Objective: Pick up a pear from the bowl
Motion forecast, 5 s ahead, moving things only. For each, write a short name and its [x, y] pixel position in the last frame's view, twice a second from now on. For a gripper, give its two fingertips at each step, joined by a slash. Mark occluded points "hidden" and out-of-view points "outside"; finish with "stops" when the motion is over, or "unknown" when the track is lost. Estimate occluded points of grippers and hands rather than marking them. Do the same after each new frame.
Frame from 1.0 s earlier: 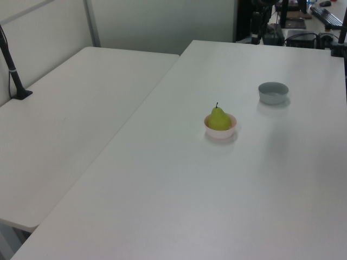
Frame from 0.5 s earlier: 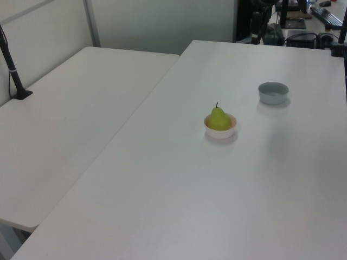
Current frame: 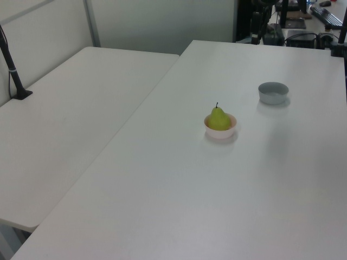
green pear: [220, 120] [220, 120] [220, 120] [220, 120] [220, 120] [220, 120] [220, 120] [219, 120] [219, 120] [219, 111] [225, 84]
gripper: [262, 35]/[254, 44] [262, 35]/[254, 44] [256, 40]/[258, 50] [249, 53]/[251, 63] [236, 73]/[238, 85] [223, 95]/[223, 107] [218, 104]/[216, 117] [218, 112]/[216, 121] [217, 113]/[216, 120] [218, 104]/[217, 110] [224, 76]/[222, 82]

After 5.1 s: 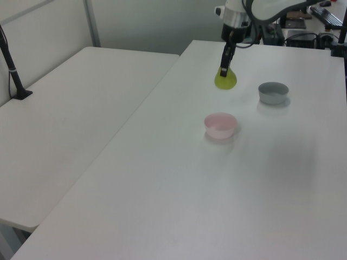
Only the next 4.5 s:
green pear: [226, 79] [239, 63] [248, 67] [246, 77] [242, 82] stops
gripper: [225, 71]/[223, 77] [238, 56]/[237, 61] [247, 59]/[246, 65] [245, 70]/[244, 76] [242, 76]/[240, 81] [242, 75]/[240, 81] [240, 63]/[237, 72] [252, 39]/[248, 47] [281, 23]/[276, 30] [267, 37]/[262, 44]

